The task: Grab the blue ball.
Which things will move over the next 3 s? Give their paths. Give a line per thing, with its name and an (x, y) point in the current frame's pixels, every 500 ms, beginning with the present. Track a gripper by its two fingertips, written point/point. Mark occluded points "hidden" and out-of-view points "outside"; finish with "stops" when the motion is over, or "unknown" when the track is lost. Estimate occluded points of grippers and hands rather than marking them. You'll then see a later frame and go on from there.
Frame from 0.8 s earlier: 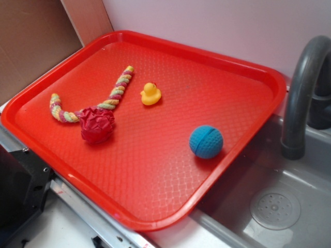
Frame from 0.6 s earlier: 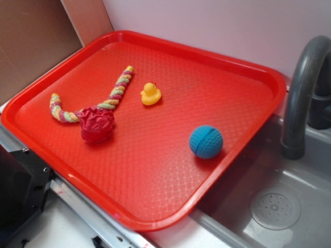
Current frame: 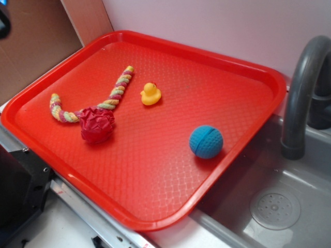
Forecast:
blue ball: (206, 142) (206, 142) (206, 142) (207, 142) (213, 143) (209, 131) (166, 76)
robot's right gripper: (14, 2)/(18, 23) (106, 22)/(91, 54) (205, 87)/(169, 113) (222, 129)/(188, 150) (231, 144)/(203, 164) (233, 154)/(217, 169) (187, 95)/(180, 110)

